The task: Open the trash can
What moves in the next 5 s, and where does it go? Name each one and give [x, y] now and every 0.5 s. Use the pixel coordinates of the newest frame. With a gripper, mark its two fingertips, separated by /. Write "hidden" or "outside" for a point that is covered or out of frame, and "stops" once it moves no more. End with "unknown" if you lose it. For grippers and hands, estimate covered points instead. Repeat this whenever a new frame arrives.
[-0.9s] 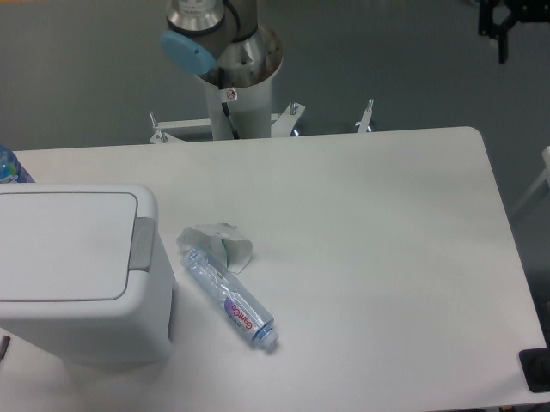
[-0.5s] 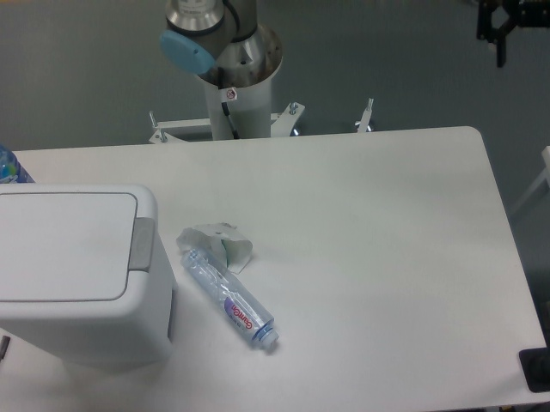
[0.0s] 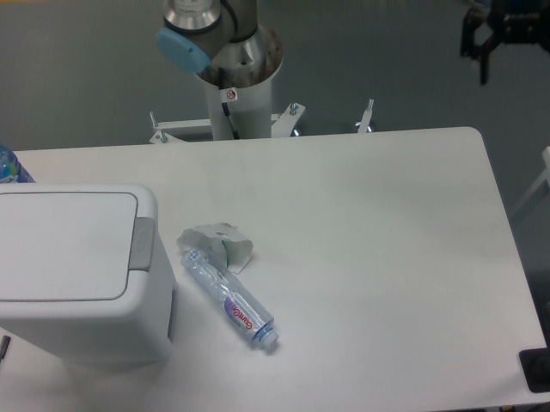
white trash can lid: [65, 246] [65, 246] [65, 246] [65, 246] [65, 246] [65, 246] [65, 246] [65, 246] [65, 246] [58, 242] [4, 219]
gripper: outside/[492, 78] [511, 129]/[440, 143] [393, 175]/[329, 191] [302, 206]/[237, 215] [258, 224]/[190, 229] [231, 229]/[164, 232] [222, 238]/[156, 240] [219, 241]/[153, 242] [215, 244]/[150, 246] [215, 247]/[149, 248] [217, 251]/[150, 252]

